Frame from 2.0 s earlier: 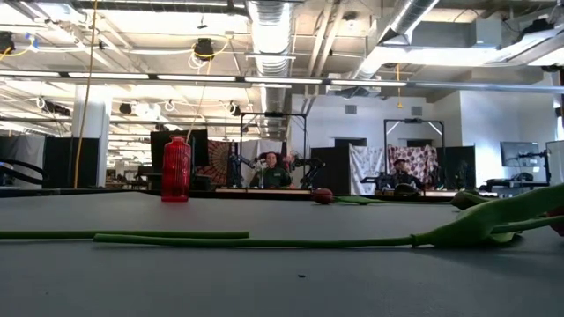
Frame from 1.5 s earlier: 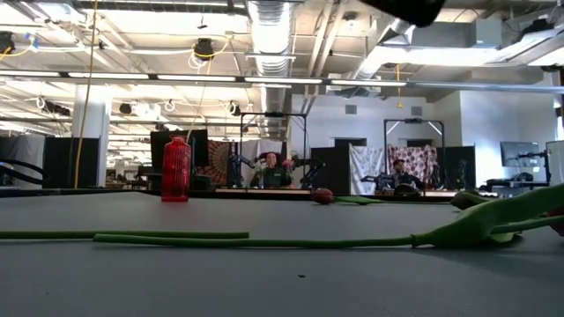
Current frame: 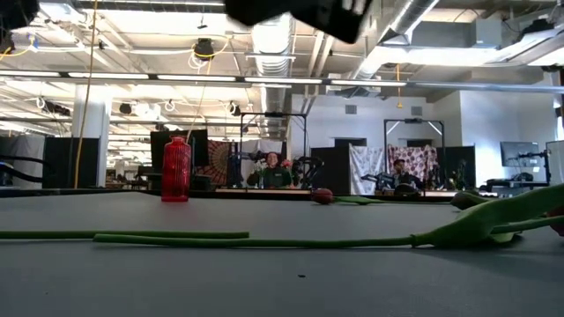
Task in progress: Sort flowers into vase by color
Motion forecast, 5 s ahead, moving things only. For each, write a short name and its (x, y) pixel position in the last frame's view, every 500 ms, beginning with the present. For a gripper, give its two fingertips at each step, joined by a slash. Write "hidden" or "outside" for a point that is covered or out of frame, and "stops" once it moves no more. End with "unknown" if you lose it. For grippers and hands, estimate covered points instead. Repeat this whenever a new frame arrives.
robot's right gripper: (247, 11)/(248, 17) (218, 48)/(220, 51) (188, 68)/(190, 70) (192, 84)/(193, 85) (192, 83)/(193, 84) outside outside outside outside outside (279, 32)/(278, 35)

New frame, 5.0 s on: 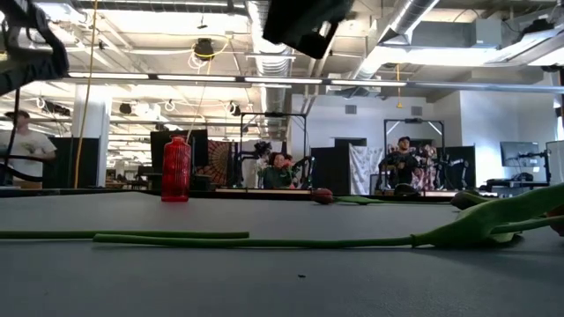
dark purple tulip: (520, 203) (520, 203) (520, 203) (520, 203) (520, 203) (520, 203) (517, 203) (490, 187) (423, 122) hidden hidden
robot's left gripper: outside outside outside outside outside outside outside outside outside outside (221, 13)/(221, 0)
robot's right gripper: (279, 32)/(278, 35) (286, 99)/(285, 100) (337, 144)/(337, 145) (414, 141)/(415, 142) (500, 176)/(507, 176) (534, 205)/(549, 202) (546, 224)/(560, 222) (516, 209)/(517, 209) (378, 87)/(379, 87) outside outside

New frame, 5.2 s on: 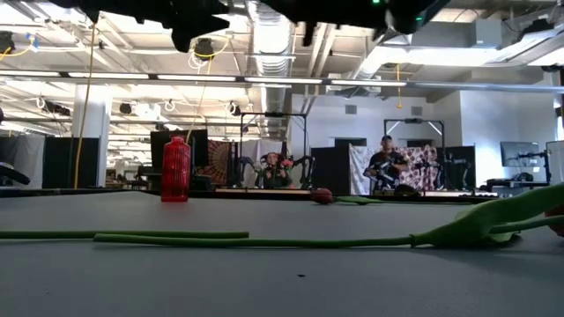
dark purple tulip: hidden (227, 7) (229, 12) (229, 12) (227, 12) (228, 12) (228, 11) (229, 8) (222, 4) (205, 7) (191, 20)
robot's left gripper: (228, 23)/(227, 11) (231, 21)/(230, 9) (220, 26)/(219, 14) (230, 21)/(226, 5) (231, 15)/outside (232, 11)/(230, 3) (232, 7)/(232, 6) (232, 5)/(232, 4) outside outside (191, 33)/(191, 33)
robot's right gripper: outside outside outside outside outside outside outside outside outside/(234, 5) (234, 8)/(235, 29) (236, 28)/(238, 47)

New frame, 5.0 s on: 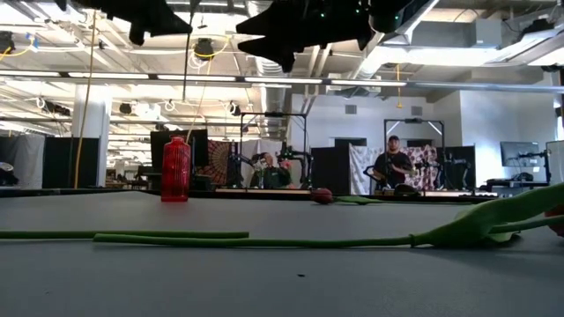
dark purple tulip: (191, 18) (189, 44) (188, 66) (187, 87) (184, 100) (181, 106) (173, 104) (177, 103) (182, 104) stops
robot's left gripper: (191, 31)/(191, 31) (188, 54)/(188, 54) (188, 67)/(188, 67) (190, 85)/(190, 85) (182, 103)/(182, 103) (181, 109)/(182, 108) (178, 115)/(182, 111) (163, 107)/(168, 101) (140, 118)/(145, 109) (117, 118)/(119, 106) (92, 105)/(86, 90)
robot's right gripper: (236, 28)/(238, 46) (237, 30)/(238, 47) (236, 30)/(238, 47) (235, 26)/(236, 45) (233, 22)/(234, 42) (233, 20)/(234, 42) (232, 16)/(232, 39) (233, 20)/(233, 43) (283, 62)/(280, 84) (343, 87)/(339, 111) (392, 62)/(383, 98)

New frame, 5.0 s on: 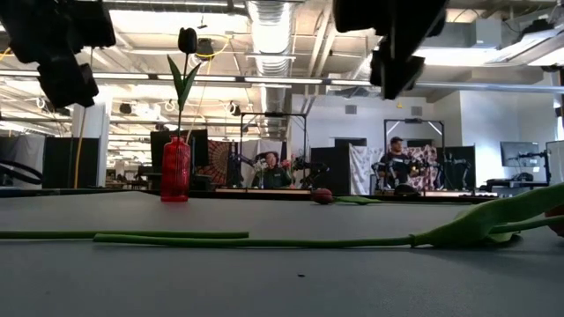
red tulip: (374, 200) (374, 200) (374, 200) (374, 200) (374, 200) (374, 200) (376, 200) (356, 164) (320, 105) (284, 45) (258, 32)
robot's left gripper: (90, 103)/(83, 88) (64, 94)/(45, 72) (87, 87)/(69, 66) (97, 91)/(80, 70) (111, 93)/(98, 75) (122, 96)/(112, 80) (122, 100)/(112, 84) (116, 100)/(105, 83) (116, 99)/(105, 82) (114, 92)/(101, 75) (114, 92)/(100, 76)
robot's right gripper: (396, 62)/(388, 98) (426, 55)/(412, 95) (393, 106)/(381, 121) (360, 147)/(360, 150) (375, 174)/(375, 174) (394, 206)/(391, 205) (396, 206)/(396, 206) (393, 183)/(393, 183) (338, 102)/(338, 103) (283, 49)/(283, 50) (261, 31)/(261, 32)

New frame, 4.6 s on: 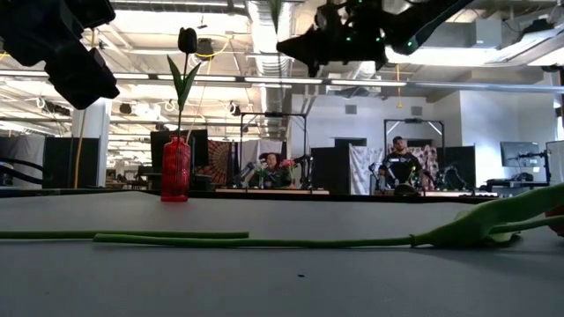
red tulip: (277, 33) (254, 31) (235, 32) (224, 36) (217, 41) (222, 45) (229, 41) (232, 34) (236, 29) (236, 25) (234, 22)
robot's left gripper: (115, 92)/(101, 75) (115, 92)/(100, 76) (126, 74)/(115, 55) (130, 65)/(120, 46) (132, 65)/(122, 47) (144, 10)/outside outside (193, 14)/(197, 11) (207, 46)/(207, 39) (218, 42)/(214, 36) (223, 48)/(220, 42)
robot's right gripper: (275, 45)/(275, 45) (256, 35)/(256, 35) (233, 35)/(233, 35) (216, 44)/(216, 44) (216, 44)/(216, 44) (222, 55)/(222, 55) (221, 48)/(221, 49) (219, 34)/(219, 34) (235, 32)/(235, 33) (232, 30)/(232, 31) (227, 22)/(227, 23)

